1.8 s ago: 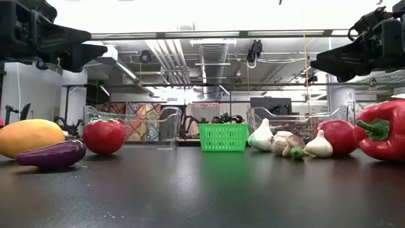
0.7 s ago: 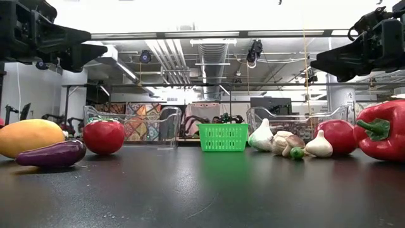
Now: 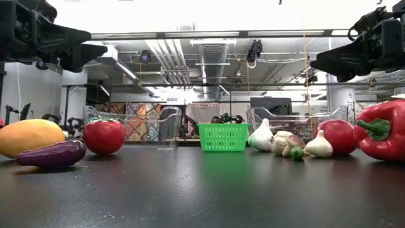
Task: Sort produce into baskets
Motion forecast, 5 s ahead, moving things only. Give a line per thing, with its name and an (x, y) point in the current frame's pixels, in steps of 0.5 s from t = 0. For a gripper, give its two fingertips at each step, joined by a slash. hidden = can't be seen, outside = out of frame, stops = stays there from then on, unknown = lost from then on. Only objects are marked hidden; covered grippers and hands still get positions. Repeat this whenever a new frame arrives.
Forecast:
yellow mango: (30, 139) (30, 139) (30, 139) (30, 139) (30, 139) (30, 139) (30, 139) (30, 139) (30, 132) (54, 124) (92, 119)
left gripper: (91, 36)/(108, 49) (91, 36)/(108, 49) (91, 32)/(108, 48) (84, 17)/(103, 32) (81, 11)/(89, 30) (82, 41)/(65, 71) (64, 78)/(40, 95) (53, 117)/(32, 120) (50, 127)/(32, 123) (71, 121)/(56, 117) (105, 116)/(91, 113)
right gripper: (316, 56)/(310, 64) (316, 36)/(310, 54) (314, 35)/(311, 55) (312, 23)/(311, 43) (299, 6)/(301, 23) (276, 11)/(282, 24) (267, 13)/(274, 25) stops

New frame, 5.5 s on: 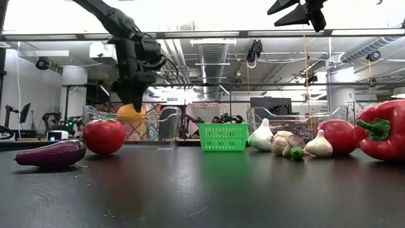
yellow mango: (131, 114) (129, 122) (127, 122) (125, 123) (126, 129) (126, 134) stops
left gripper: (139, 112)/(127, 110) (136, 121)/(125, 119) (134, 121)/(124, 119) (132, 121)/(123, 119) (133, 121)/(124, 120) (133, 121)/(125, 121) (137, 96)/(129, 100) (140, 72)/(132, 79) (141, 52)/(133, 62) (143, 32)/(134, 44) outside
right gripper: (267, 13)/(274, 25) (267, 15)/(275, 25) (269, 18)/(276, 28) (270, 21)/(277, 30) (270, 21)/(277, 30) (270, 21)/(277, 30) (267, 18)/(274, 32) (279, 40)/(291, 53) (302, 79)/(320, 87) (325, 117)/(350, 122) outside

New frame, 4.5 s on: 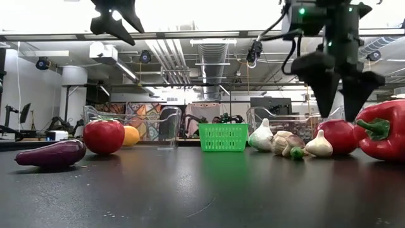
red apple: (336, 137) hidden hidden hidden hidden hidden hidden (168, 34) (157, 66) (149, 110) (154, 124)
left gripper: (143, 32)/(134, 44) outside outside outside outside outside outside (168, 23)/(159, 37) (159, 59)/(148, 66) (153, 106)/(139, 106) (159, 120)/(144, 118)
right gripper: (325, 117)/(350, 122) outside outside outside outside outside outside (238, 0)/(240, 0) (239, 0)/(240, 3) (240, 0)/(239, 10) (240, 0)/(239, 10)

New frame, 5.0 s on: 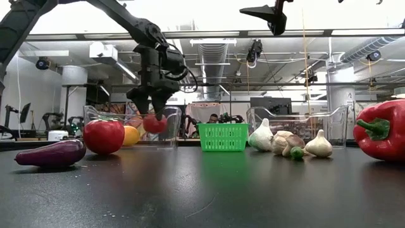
red apple: (154, 124) (153, 130) (153, 135) stops
beige garlic bulb: (283, 143) (283, 143) (283, 143) (283, 143) (283, 143) (284, 138) (278, 103) (285, 79) (302, 111) (290, 129) (285, 139)
left gripper: (159, 120)/(144, 118) (163, 99)/(149, 101) (167, 69)/(154, 77) (170, 20)/(160, 35) (169, 19)/(160, 34) (169, 22)/(160, 36) (166, 19)/(156, 36) (162, 13)/(153, 33) (161, 13)/(151, 34) (148, 17)/(137, 36) (134, 46)/(117, 59)
right gripper: (240, 0)/(239, 10) (248, 15)/(257, 36) (261, 39)/(277, 67) (286, 98)/(303, 113) (283, 134)/(300, 138) (278, 142)/(298, 135) (270, 106)/(287, 101) (276, 83)/(289, 77) (292, 115)/(306, 107) (288, 115)/(303, 112) (282, 114)/(300, 115)

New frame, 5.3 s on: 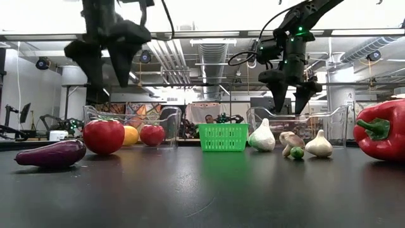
red tomato: (104, 137) (104, 137) (106, 125) (108, 113) (113, 104) (120, 97) (118, 112) (113, 128) (118, 133) stops
left gripper: (123, 87)/(99, 89) (125, 122)/(99, 118) (125, 113)/(98, 111) (124, 105)/(96, 103) (127, 99)/(102, 96) (131, 94)/(113, 89) (129, 110)/(113, 105) (128, 115)/(114, 112) (129, 102)/(115, 100) (141, 72)/(130, 77) (155, 38)/(148, 51)
right gripper: (278, 113)/(297, 115) (278, 113)/(297, 115) (277, 109)/(296, 112) (277, 106)/(295, 109) (277, 98)/(295, 103) (277, 88)/(295, 94) (277, 86)/(295, 92) (277, 86)/(295, 92) (280, 71)/(298, 79) (294, 73)/(309, 82) (312, 80)/(323, 91)

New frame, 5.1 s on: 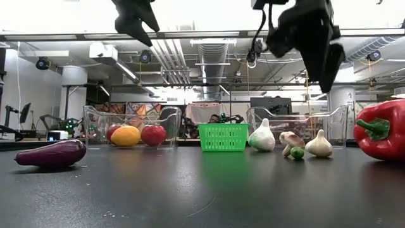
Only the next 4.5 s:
small white garlic bulb: (319, 146) (318, 146) (302, 146) (239, 146) (221, 147) (209, 147) (212, 147) (218, 147) (218, 146) (222, 146)
mushroom: (294, 145) (294, 145) (272, 146) (175, 151) (124, 152) (90, 152) stops
left gripper: (158, 31)/(151, 46) (159, 32)/(152, 47) (159, 33)/(153, 48) (163, 35)/(157, 51) (180, 44)/(175, 66) (200, 74)/(194, 98) (220, 125)/(208, 140) (226, 136)/(212, 144) (223, 138)/(214, 142) (222, 138)/(217, 141)
right gripper: (315, 81)/(325, 93) (317, 117)/(326, 121) (318, 144)/(325, 143) (309, 138)/(313, 136) (287, 126)/(291, 127) (276, 115)/(279, 118) (280, 102)/(282, 105) (277, 89)/(280, 91) (278, 94)/(281, 95) (278, 95)/(281, 96)

